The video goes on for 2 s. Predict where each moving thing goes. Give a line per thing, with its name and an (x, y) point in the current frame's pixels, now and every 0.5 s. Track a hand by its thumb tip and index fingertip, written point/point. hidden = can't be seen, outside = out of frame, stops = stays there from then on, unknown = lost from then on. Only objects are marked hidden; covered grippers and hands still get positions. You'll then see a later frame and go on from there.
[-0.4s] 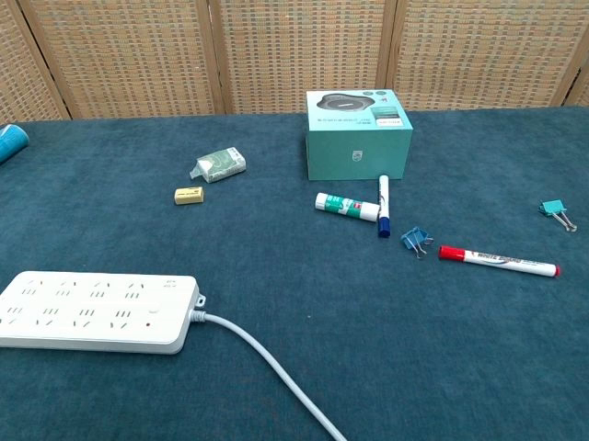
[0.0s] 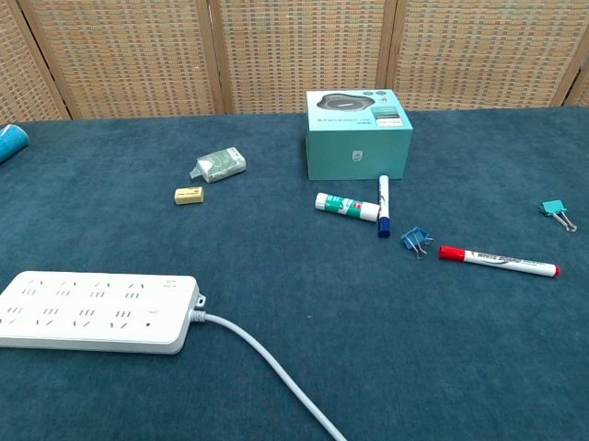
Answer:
robot hand: outside (0, 225)/(26, 205) (61, 286)/(121, 271) (93, 306)/(152, 298) (100, 312)/(158, 304)

